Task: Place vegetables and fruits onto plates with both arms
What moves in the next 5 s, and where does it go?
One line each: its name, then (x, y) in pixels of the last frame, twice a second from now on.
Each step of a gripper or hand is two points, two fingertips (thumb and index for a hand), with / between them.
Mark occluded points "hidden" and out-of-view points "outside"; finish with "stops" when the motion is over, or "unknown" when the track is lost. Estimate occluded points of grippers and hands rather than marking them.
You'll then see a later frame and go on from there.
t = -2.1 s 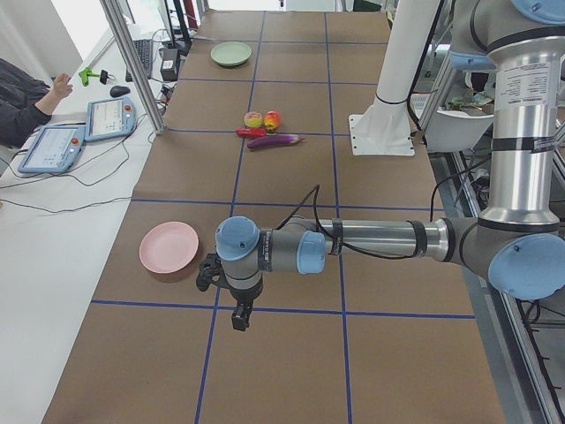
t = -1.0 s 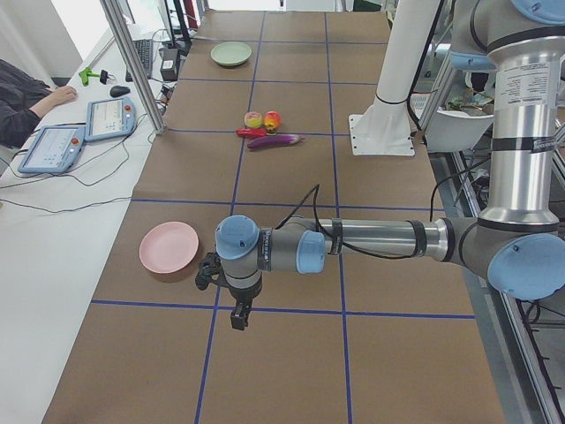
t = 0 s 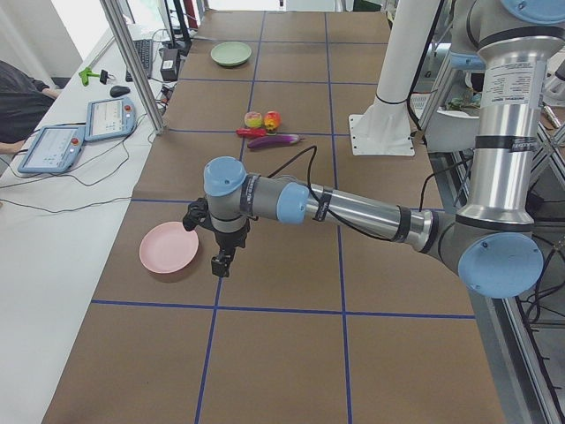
purple eggplant: (275, 140) (275, 140) (275, 140) (275, 140) (275, 140) (275, 140) (274, 140) (271, 139) (268, 138) (258, 142) (238, 151)
human hand on the left: (19, 146)/(21, 150) (19, 146)/(21, 150) (19, 146)/(21, 150) (19, 146)/(21, 150) (19, 146)/(21, 150) (19, 146)/(21, 150) (19, 143)/(22, 147) (19, 125)/(24, 126) (18, 107)/(26, 105) (18, 96)/(27, 93) outside
robot's left gripper: (226, 275)/(241, 249) (222, 236)/(238, 213) (228, 194)/(238, 174) (252, 149)/(256, 130) (267, 132)/(268, 116) (273, 139)/(273, 124) (275, 144)/(276, 130) (278, 146)/(279, 135) (276, 142)/(276, 137) (265, 141)/(264, 136) (248, 145)/(248, 140)
robot's right gripper: (282, 10)/(280, 4) (282, 9)/(279, 2) (282, 8)/(279, 2) (282, 8)/(280, 2) (281, 8)/(279, 2) (279, 8)/(278, 2) (267, 11)/(267, 6) (259, 17)/(260, 13) (254, 24)/(256, 20) (249, 38)/(252, 33) (251, 64)/(256, 57)

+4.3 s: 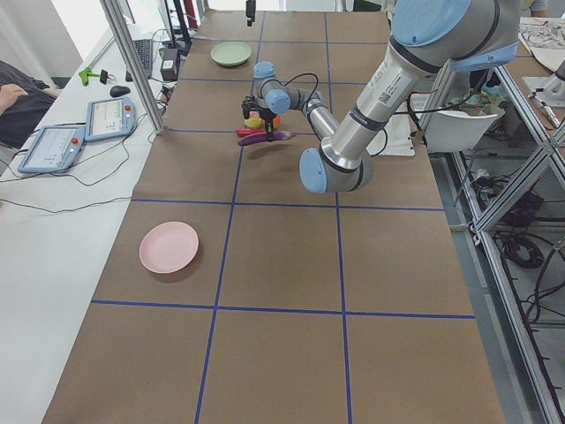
purple eggplant: (266, 138) (246, 147) (227, 156) (211, 164) (204, 169) (197, 175) (191, 179) (189, 180) (187, 180) (184, 183) (178, 190)
human hand on the left: (18, 96)/(27, 93) outside outside outside outside outside outside outside outside (28, 37)/(26, 30) outside
human hand on the right: (55, 95)/(60, 95) (55, 95)/(60, 95) (55, 95)/(60, 95) (56, 95)/(61, 93) (59, 91)/(64, 89) (62, 88)/(66, 86) (64, 86)/(69, 82) outside outside outside outside
robot's left gripper: (270, 142)/(269, 137) (256, 140)/(256, 135) (235, 153)/(235, 148) (214, 171)/(216, 166) (204, 181)/(206, 175) (200, 184)/(203, 178) (197, 186)/(200, 180) (196, 186)/(199, 180) (194, 186)/(197, 180) (192, 186)/(194, 180) (185, 192)/(189, 185)
robot's right gripper: (250, 30)/(253, 26) (250, 54)/(254, 47) (252, 77)/(256, 69) (250, 94)/(253, 85) (261, 110)/(263, 100) (267, 120)/(269, 108) (269, 124)/(271, 112) (270, 125)/(271, 113) (270, 126)/(272, 113) (270, 126)/(272, 115) (268, 120)/(270, 111)

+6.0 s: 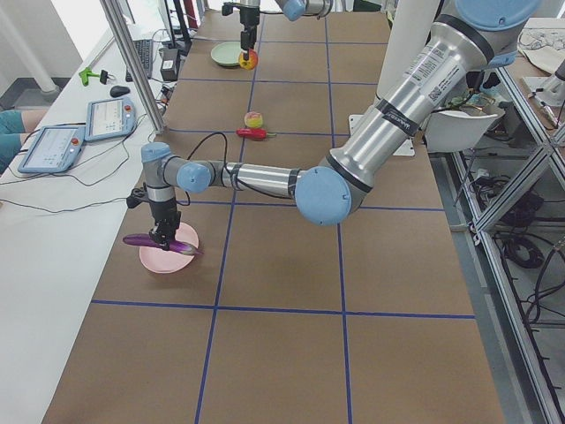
purple eggplant: (161, 244) (167, 249) (172, 255) (177, 254) (180, 250) stops
red-yellow pomegranate: (248, 59) (240, 50) (231, 41) (223, 36) (216, 34) (212, 34) (221, 42) (229, 49) (234, 53) stops
robot's left gripper: (167, 250)/(172, 244) (176, 254)/(182, 249) (177, 259)/(183, 253) (167, 258)/(183, 245) (156, 234)/(173, 222) (166, 192)/(179, 178) (179, 173)/(189, 159) (180, 168)/(190, 154) (183, 164)/(192, 150) (199, 149)/(206, 136) (208, 138)/(215, 124)
robot's right gripper: (247, 62)/(251, 58) (236, 48)/(241, 44) (229, 42)/(234, 38) (220, 37)/(224, 31) (210, 33)/(211, 25) (214, 40)/(213, 31) (227, 51)/(226, 43) (234, 58)/(233, 51) (234, 56)/(232, 47) (232, 49)/(230, 41) (234, 36)/(231, 28)

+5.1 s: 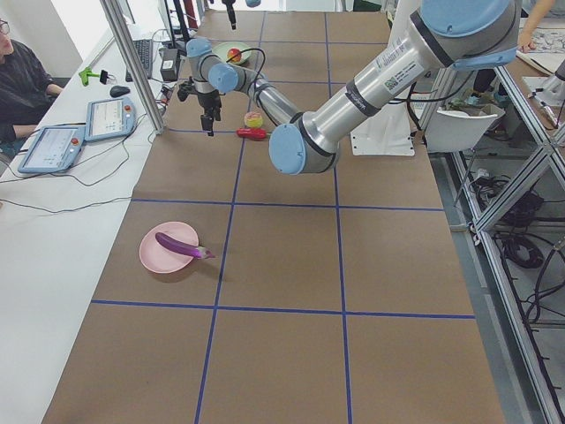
red chili pepper: (253, 133) (253, 133) (253, 133) (253, 133) (253, 133) (253, 133) (253, 133) (253, 133) (237, 131) (216, 143) (196, 159)
robot's left gripper: (212, 137)/(219, 122) (230, 135)/(236, 121) (244, 140)/(250, 126) (253, 140)/(259, 128) (261, 140)/(266, 129) (262, 141)/(267, 130) (258, 142)/(263, 131) (258, 140)/(260, 134) (244, 137)/(246, 131) (216, 142)/(218, 136) (196, 158)/(199, 152)
robot's right gripper: (235, 31)/(232, 23) (239, 20)/(238, 13) (241, 16)/(241, 10) (242, 16)/(243, 11) (243, 19)/(244, 13) (244, 20)/(245, 14) (244, 21)/(245, 15) (244, 21)/(245, 15) (247, 25)/(248, 19) (255, 41)/(257, 34) (260, 68)/(261, 60)

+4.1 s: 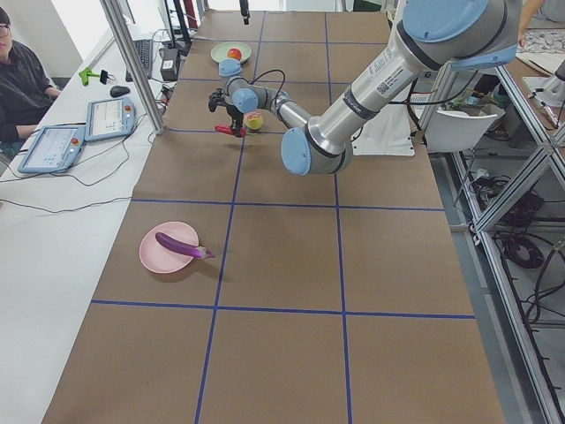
red chili pepper: (232, 131) (212, 146) (191, 162) (174, 179) (168, 194) (167, 197) (166, 200) (168, 203) (170, 206) (172, 210) (176, 224)
yellow-pink peach: (253, 120) (253, 120) (253, 120) (253, 120) (253, 120) (253, 120) (253, 119) (250, 116) (247, 112) (244, 108) (236, 96)
robot's left gripper: (237, 138)/(239, 132) (211, 145)/(213, 138) (193, 163)/(195, 156) (181, 186)/(185, 180) (175, 203)/(179, 196) (173, 206)/(177, 200) (173, 207)/(177, 201) (173, 208)/(177, 201) (174, 208)/(178, 202) (179, 218)/(184, 211) (191, 234)/(196, 228)
robot's right gripper: (249, 28)/(250, 22) (257, 46)/(259, 39) (259, 75)/(261, 66) (252, 92)/(255, 84) (248, 108)/(250, 98) (248, 117)/(249, 107) (250, 122)/(251, 112) (250, 125)/(251, 113) (250, 125)/(251, 115) (240, 109)/(242, 101) (229, 93)/(231, 86)

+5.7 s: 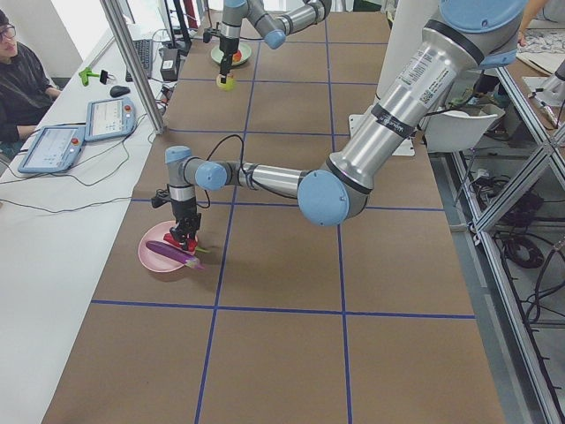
yellow-pink peach: (225, 81) (219, 66) (216, 54) (218, 48) (221, 41) (223, 37) (228, 41) (232, 45) stops
robot's left gripper: (186, 250)/(192, 244) (178, 247)/(192, 236) (175, 231)/(190, 219) (180, 201)/(192, 187) (181, 194)/(193, 180) (182, 193)/(194, 179) (180, 189)/(193, 175) (177, 184)/(190, 170) (178, 185)/(191, 169) (180, 217)/(196, 198) (183, 258)/(202, 235)
robot's right gripper: (223, 84)/(226, 77) (218, 70)/(221, 63) (213, 47)/(212, 38) (217, 39)/(214, 30) (219, 39)/(216, 29) (224, 43)/(221, 34) (231, 49)/(228, 41) (231, 40)/(228, 31) (238, 21)/(235, 13) (255, 11)/(253, 4) (271, 7)/(269, 1)

